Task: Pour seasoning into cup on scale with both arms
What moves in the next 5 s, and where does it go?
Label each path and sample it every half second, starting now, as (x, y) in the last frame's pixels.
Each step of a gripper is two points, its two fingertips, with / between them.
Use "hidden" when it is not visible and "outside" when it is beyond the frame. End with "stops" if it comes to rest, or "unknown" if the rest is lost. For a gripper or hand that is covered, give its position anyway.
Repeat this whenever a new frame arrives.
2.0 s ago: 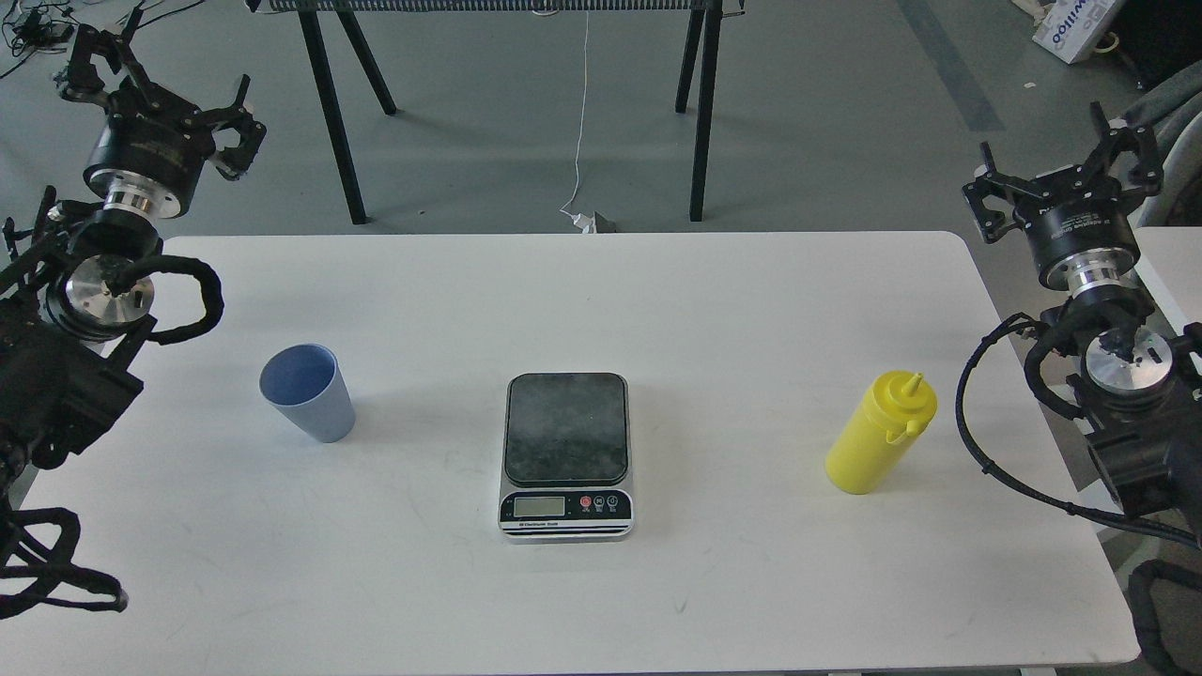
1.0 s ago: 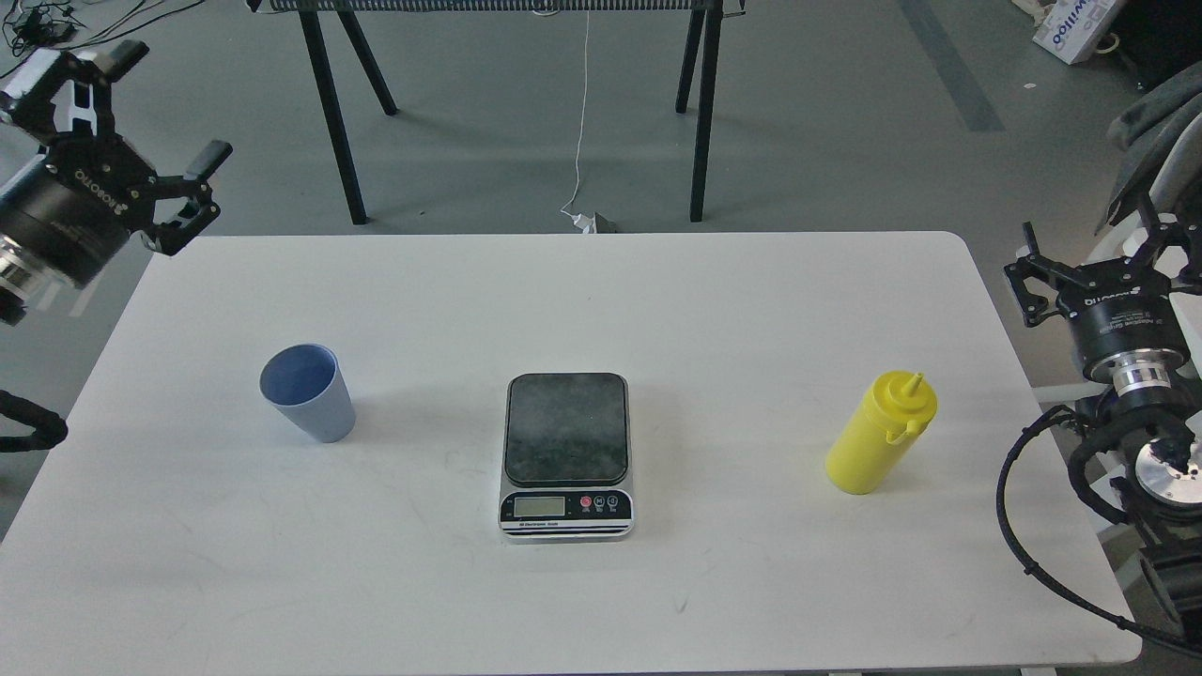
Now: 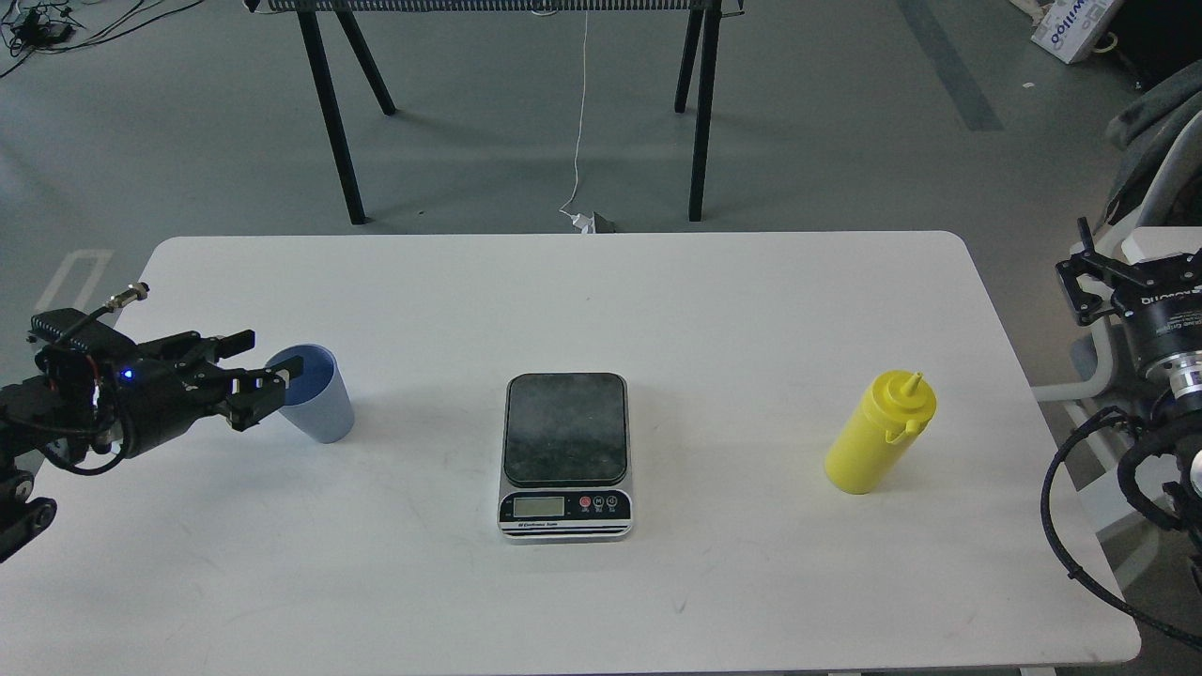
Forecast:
blue plastic cup: (308, 392) (308, 392) (362, 312) (521, 368) (561, 398) stops
robot's left gripper: (306, 367)/(265, 343) (293, 374)/(289, 371) (342, 293)/(338, 290) (512, 336)/(510, 333) (560, 372)/(553, 362) (577, 380)/(542, 332) (560, 124)/(532, 162) (373, 8)/(429, 95) (324, 18)/(394, 100) stops
robot's right gripper: outside/(1094, 217) outside/(1095, 217) outside/(1102, 214) outside/(1120, 211) outside/(1123, 217) outside/(1126, 217) outside/(1103, 267) (1126, 458)/(1022, 474) (1000, 450)/(909, 466) (910, 418)/(827, 439) (918, 441)/(837, 461)

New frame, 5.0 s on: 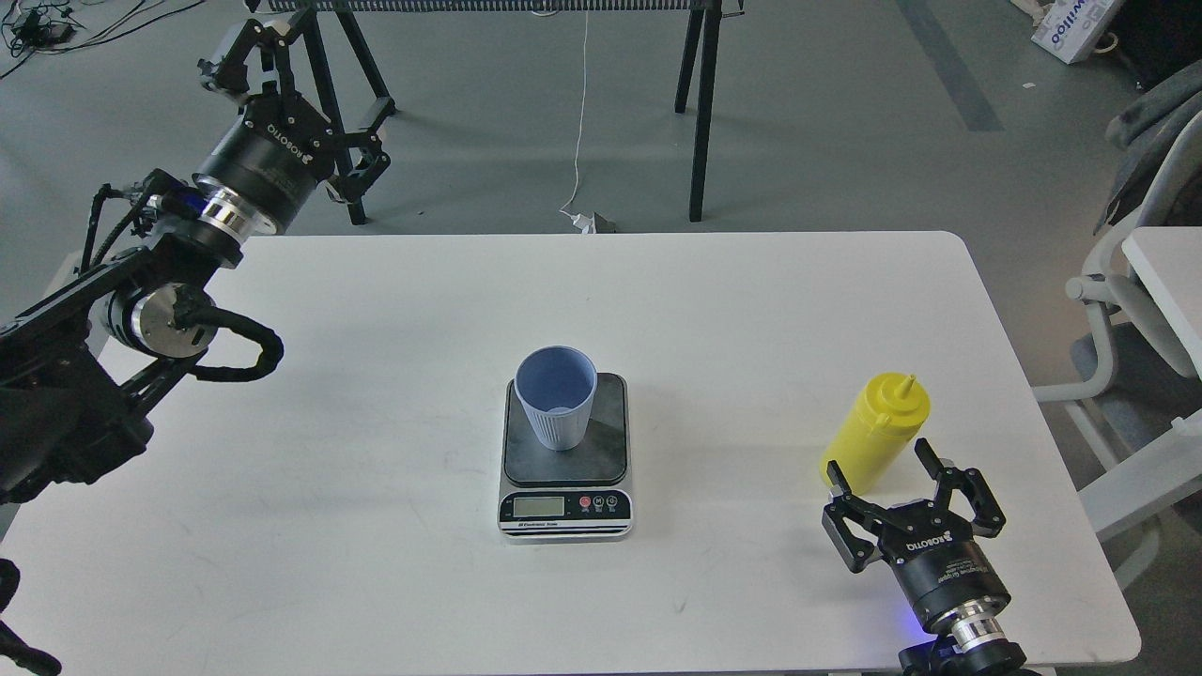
yellow squeeze bottle: (875, 434) (875, 432) (875, 428) (870, 419) (816, 268) (725, 238) (633, 227) (574, 231) (580, 234) (595, 234) (739, 226)
robot's left gripper: (318, 18)/(389, 100) (319, 18)/(389, 100) (319, 21)/(389, 102) (318, 20)/(389, 102) (317, 17)/(387, 99) (296, 5)/(372, 87) (288, 2)/(365, 84) (281, 1)/(359, 83) outside/(355, 81) outside/(354, 80) (268, 4)/(347, 86)
robot's right gripper: (919, 442)/(838, 461) (933, 421)/(851, 438) (909, 378)/(841, 391) (879, 384)/(845, 391) (810, 215)/(779, 239) (599, 204)/(603, 234) (536, 225)/(557, 240) (527, 255)/(552, 259) (551, 249)/(576, 248) (544, 257)/(569, 258) (676, 175)/(686, 200)

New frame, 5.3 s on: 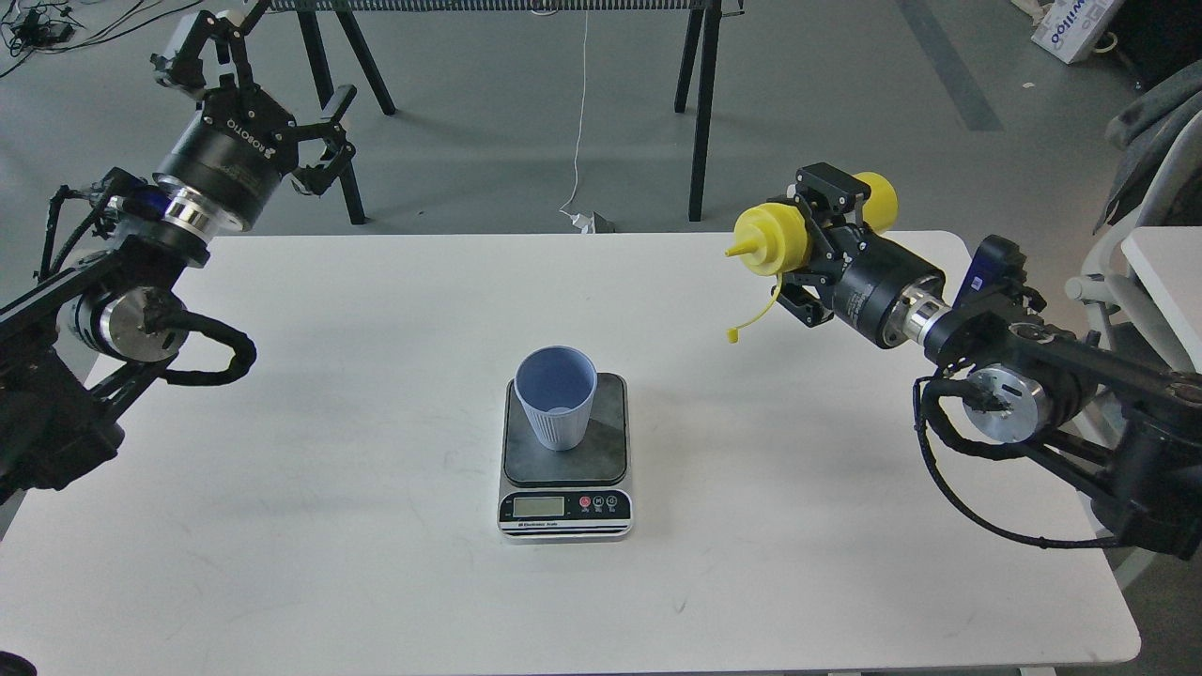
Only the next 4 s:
yellow squeeze bottle: (819, 222) (865, 348) (889, 439) (888, 451) (893, 465) (905, 480) stops
robot's left gripper: (272, 6)/(350, 88) (273, 29)/(349, 108) (258, 20)/(339, 98) (257, 18)/(338, 96) (249, 11)/(332, 90) (248, 1)/(333, 81) outside/(333, 79) outside/(296, 63) (118, 27)/(223, 87)
robot's right gripper: (772, 194)/(764, 227) (847, 299)/(817, 323) (894, 389)/(860, 402) (898, 403)/(853, 419) (921, 422)/(845, 449) (976, 501)/(897, 535) (1194, 425)/(1087, 451) (1198, 140)/(1085, 191) (1094, 36)/(991, 82)

